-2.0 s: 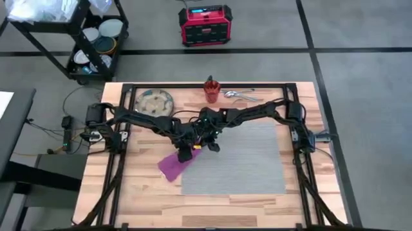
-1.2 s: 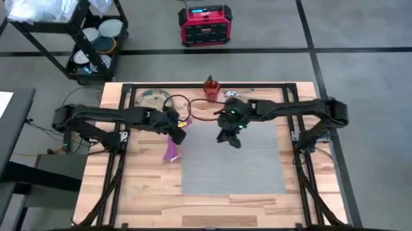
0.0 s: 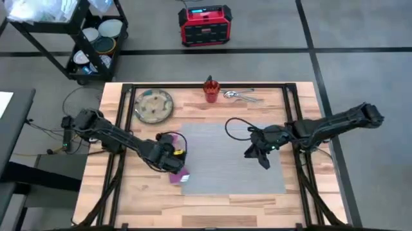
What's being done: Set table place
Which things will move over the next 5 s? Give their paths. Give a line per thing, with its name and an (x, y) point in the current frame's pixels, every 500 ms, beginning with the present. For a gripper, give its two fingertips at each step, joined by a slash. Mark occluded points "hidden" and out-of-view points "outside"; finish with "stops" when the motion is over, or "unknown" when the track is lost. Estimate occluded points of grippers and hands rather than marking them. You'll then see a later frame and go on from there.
purple cloth napkin: (176, 159) (160, 159) (152, 160) (152, 160) (154, 162) (158, 167) (163, 171) (158, 171) (153, 170) (156, 162) (158, 158)
left gripper: (176, 166)/(180, 164) (163, 167)/(166, 164) (157, 163)/(160, 161) (157, 163)/(162, 160) (160, 168)/(166, 165) (166, 179)/(171, 175) (171, 189)/(176, 184) (168, 180)/(173, 175) (165, 171)/(169, 166) (168, 159)/(172, 155) (164, 170)/(170, 164)

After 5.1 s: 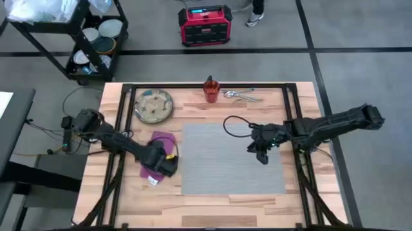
left gripper: (163, 173)/(169, 167) (167, 187)/(176, 178) (168, 184)/(177, 173) (171, 155)/(176, 150) (170, 146)/(173, 142) (168, 141)/(171, 138) (165, 142)/(168, 138) (163, 142)/(166, 139) (162, 144)/(166, 141) (167, 157)/(172, 152) (171, 167)/(176, 160)
right gripper: (247, 151)/(266, 164) (248, 151)/(267, 164) (244, 150)/(264, 163) (214, 149)/(234, 155) (217, 148)/(237, 154) (220, 146)/(238, 153) (220, 145)/(237, 152) (220, 144)/(237, 152) (221, 144)/(237, 152) (221, 146)/(238, 153) (222, 145)/(240, 153)

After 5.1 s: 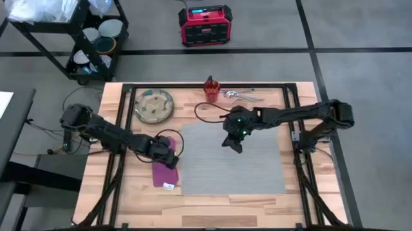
silver fork: (247, 98) (247, 98) (247, 98) (247, 98) (247, 98) (247, 98) (246, 98) (240, 107) (221, 130) (211, 144) (206, 147)
left gripper: (171, 169)/(177, 162) (178, 151)/(183, 139) (193, 135)/(197, 123) (203, 126)/(209, 115) (207, 120)/(215, 109) (207, 119)/(217, 107) (206, 119)/(216, 109) (202, 121)/(212, 111) (190, 126)/(200, 116) (188, 133)/(199, 124) (190, 134)/(200, 124)
right gripper: (222, 145)/(240, 153) (237, 140)/(255, 152) (244, 129)/(259, 143) (243, 116)/(254, 128) (240, 103)/(250, 114) (239, 99)/(247, 108) (238, 101)/(244, 107) (233, 104)/(238, 107) (213, 126)/(216, 126) (204, 139)/(207, 140) (207, 133)/(217, 135)

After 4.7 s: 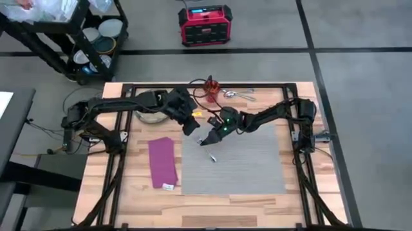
left gripper: (187, 135)/(199, 126) (192, 133)/(201, 122) (198, 137)/(204, 127) (202, 140)/(207, 133) (201, 138)/(206, 132) (203, 136)/(208, 131) (208, 135)/(212, 130) stops
right gripper: (200, 144)/(203, 145) (212, 127)/(225, 128) (224, 127)/(238, 131) (234, 130)/(247, 136) (236, 126)/(249, 131) (237, 128)/(251, 132) (238, 128)/(252, 132) (239, 125)/(252, 129) stops

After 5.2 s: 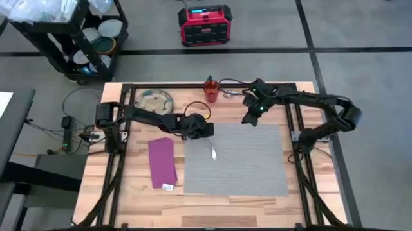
purple cloth napkin: (163, 163) (163, 163) (163, 163) (163, 163) (163, 163) (163, 163) (163, 163) (165, 164) (168, 164) (171, 165) (173, 163)
silver fork: (212, 144) (212, 144) (214, 144) (215, 145) (205, 144) (173, 154) (162, 161) (160, 167) (164, 167) (168, 167) (172, 164)
left gripper: (207, 135)/(212, 130) (207, 134)/(212, 129) (210, 134)/(214, 131) (212, 132)/(216, 130) (206, 132)/(209, 130) (177, 142)/(180, 140) (167, 150)/(170, 148) (165, 155)/(169, 153) (171, 156)/(174, 154) (177, 157)/(180, 154) (181, 152)/(186, 147)

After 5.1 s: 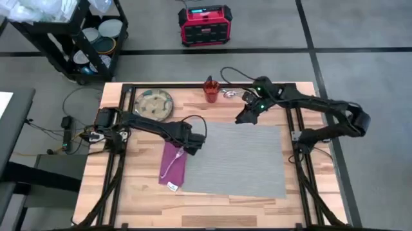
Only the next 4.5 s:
left gripper: (182, 151)/(187, 146) (197, 170)/(207, 162) (207, 173)/(214, 163) (208, 166)/(216, 154) (207, 158)/(218, 145) (206, 160)/(221, 146) (205, 161)/(223, 146) (201, 163)/(221, 149) (194, 160)/(209, 147) (187, 161)/(197, 153)
right gripper: (235, 123)/(255, 124) (229, 141)/(246, 143) (228, 138)/(245, 143) (214, 137)/(231, 142) (198, 135)/(215, 142) (190, 131)/(207, 138) (182, 128)/(199, 134) (197, 135)/(213, 142) (233, 146)/(245, 153) (249, 138)/(261, 150)

